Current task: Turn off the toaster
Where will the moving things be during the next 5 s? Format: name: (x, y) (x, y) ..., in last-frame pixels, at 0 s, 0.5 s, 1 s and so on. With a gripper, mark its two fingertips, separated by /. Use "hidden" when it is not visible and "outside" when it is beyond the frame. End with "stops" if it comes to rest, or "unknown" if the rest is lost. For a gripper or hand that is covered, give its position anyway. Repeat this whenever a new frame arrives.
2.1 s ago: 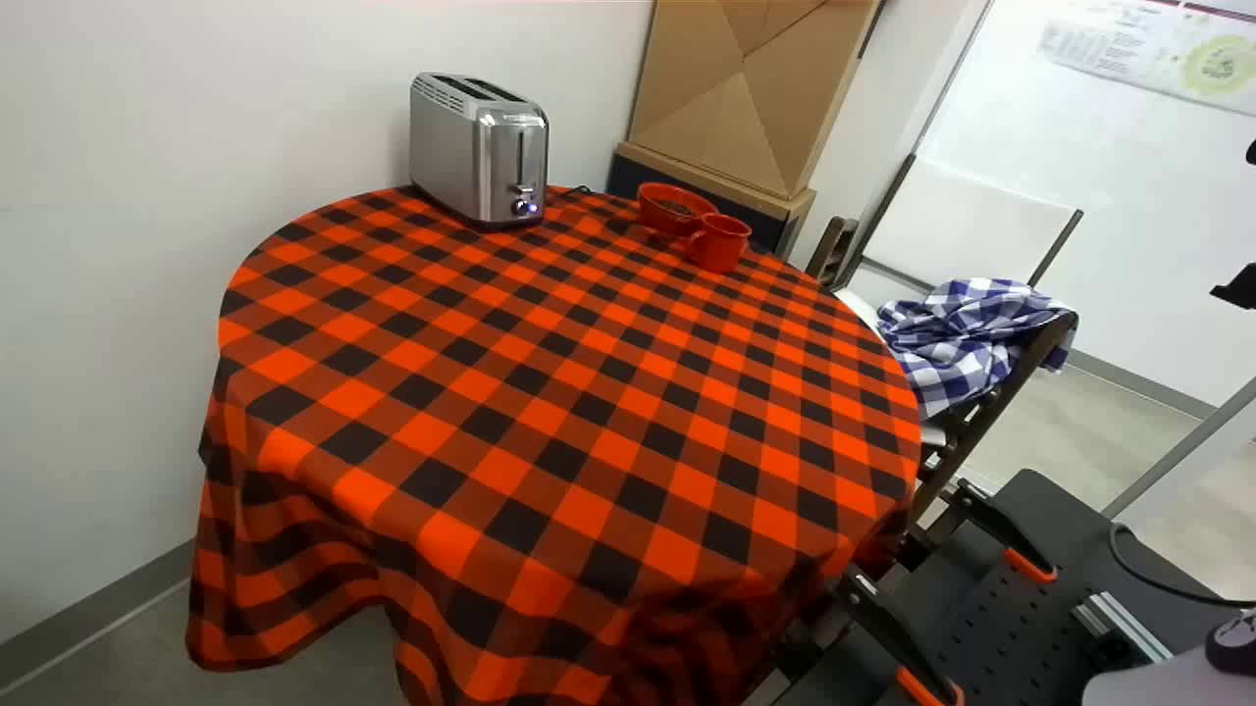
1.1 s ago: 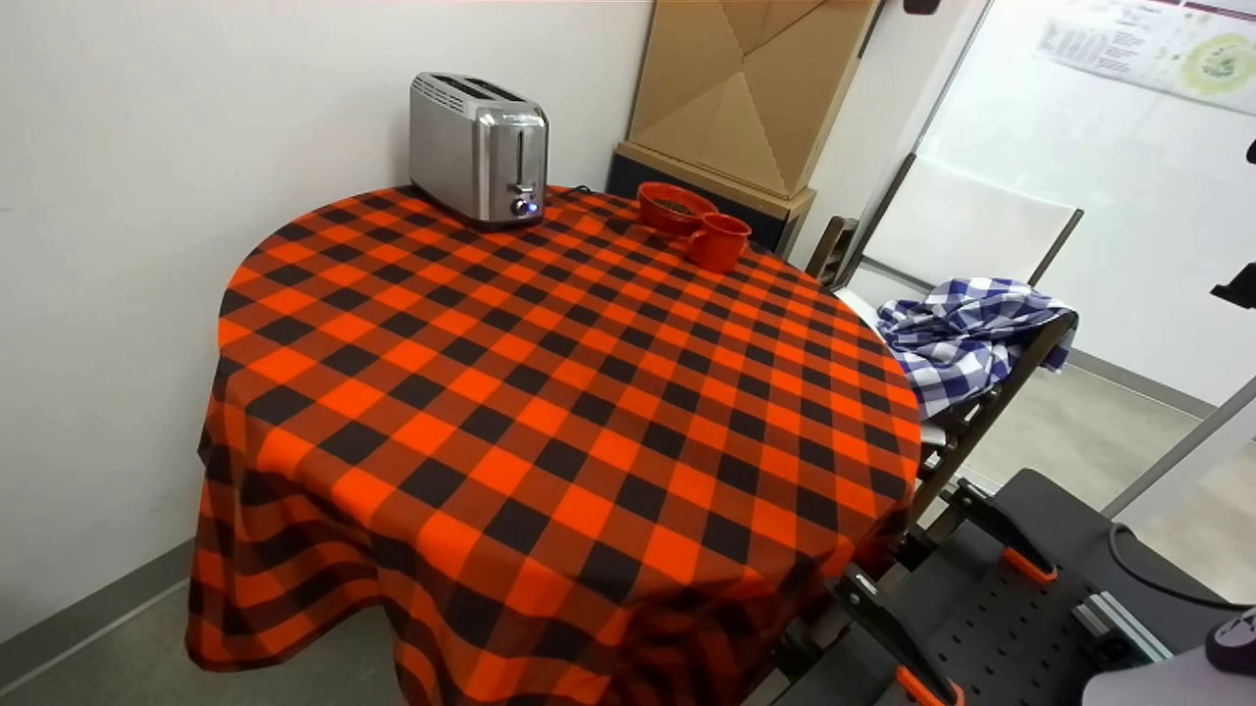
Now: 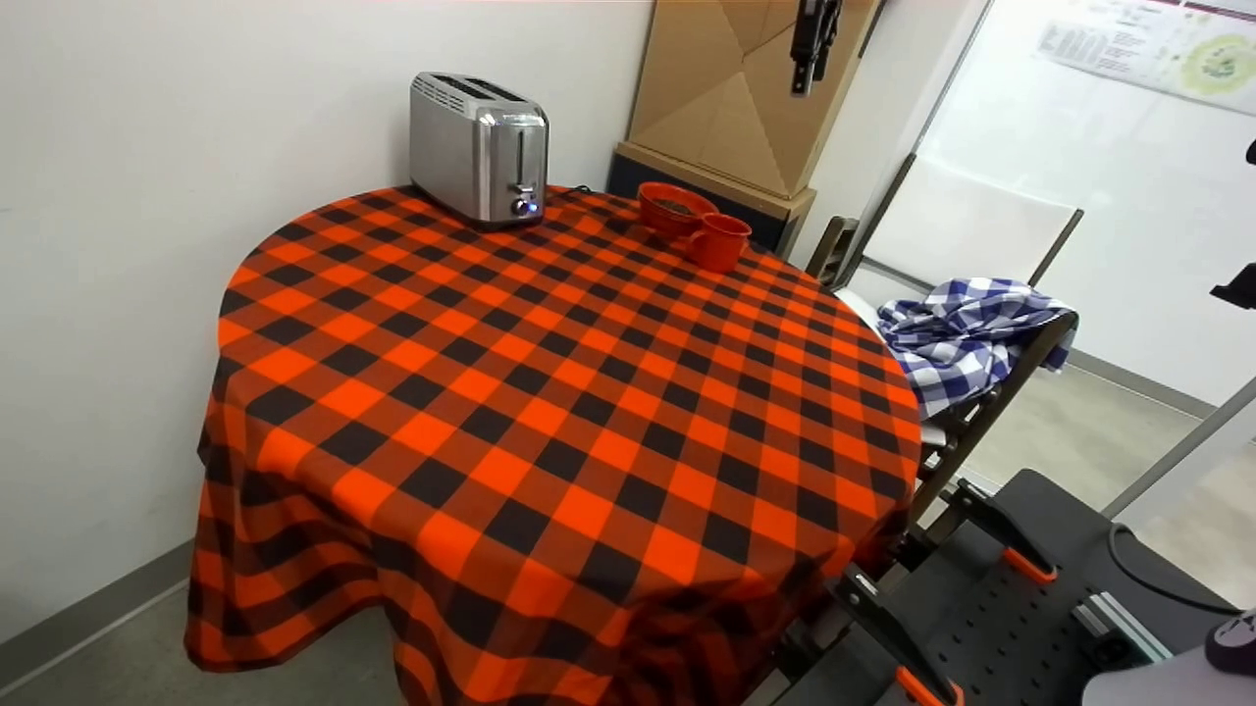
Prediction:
gripper: (816, 79)/(801, 97) (756, 100)/(739, 120) (697, 111)/(678, 128) (698, 113)/(680, 130) (693, 132)/(676, 151) (665, 150)/(648, 172) (647, 165)/(625, 187) (629, 176)/(604, 196) (618, 188)/(591, 206) (602, 193)/(573, 209) (594, 194)/(564, 211)

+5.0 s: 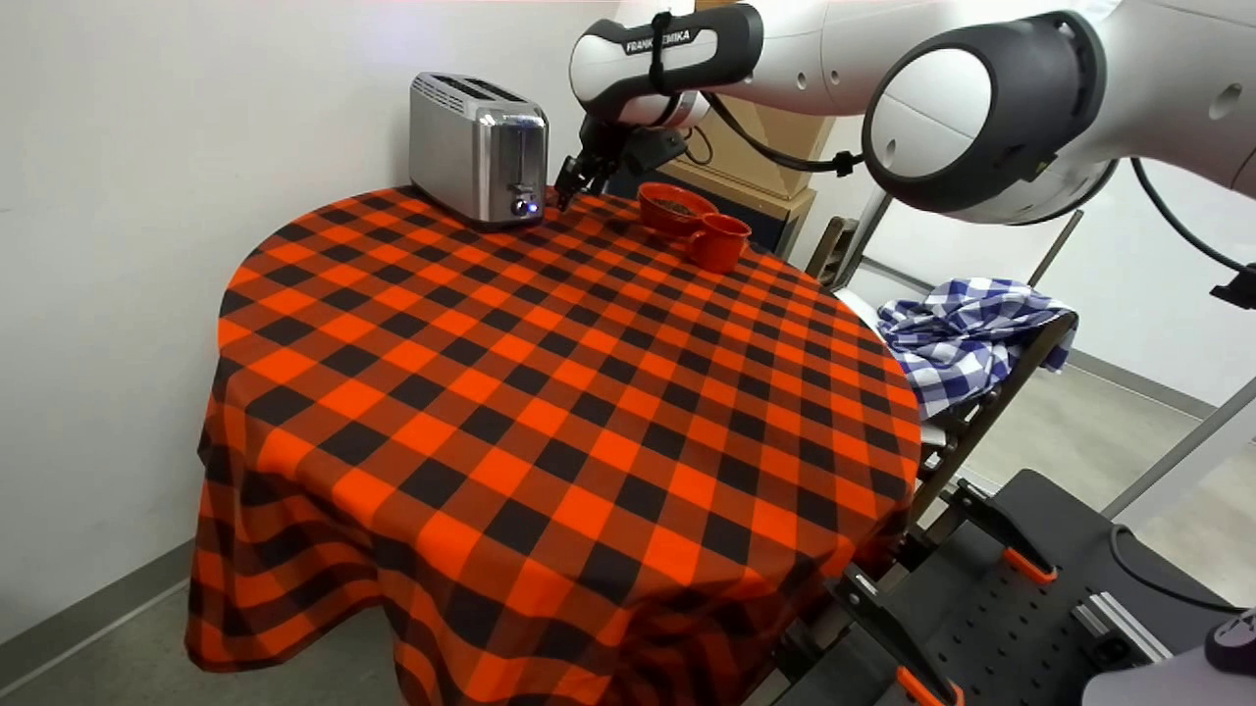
gripper: (594, 194)/(564, 211) (588, 194)/(556, 211) (587, 193)/(555, 210) (593, 207)/(561, 225) (587, 196)/(552, 211) (579, 200)/(543, 213) (580, 196)/(543, 208) (578, 199)/(540, 211) (577, 200)/(539, 210) (571, 200)/(532, 207) (570, 201)/(530, 206)

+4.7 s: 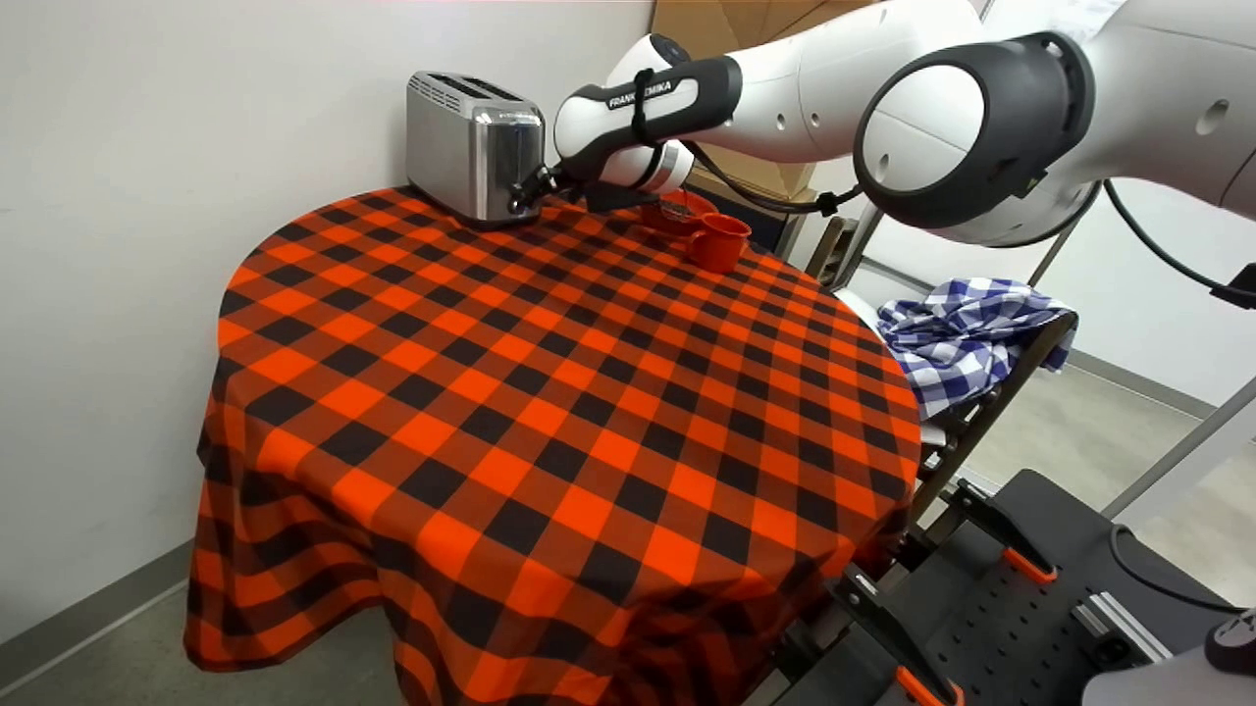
gripper: (569, 200)/(529, 206) (574, 201)/(534, 205) (576, 209)/(537, 213) (578, 209)/(538, 213) (574, 200)/(534, 206) (573, 203)/(533, 209) (573, 206)/(532, 212) (575, 201)/(535, 208) (574, 211)/(534, 217) (535, 185)/(492, 192) (493, 146)/(447, 154)

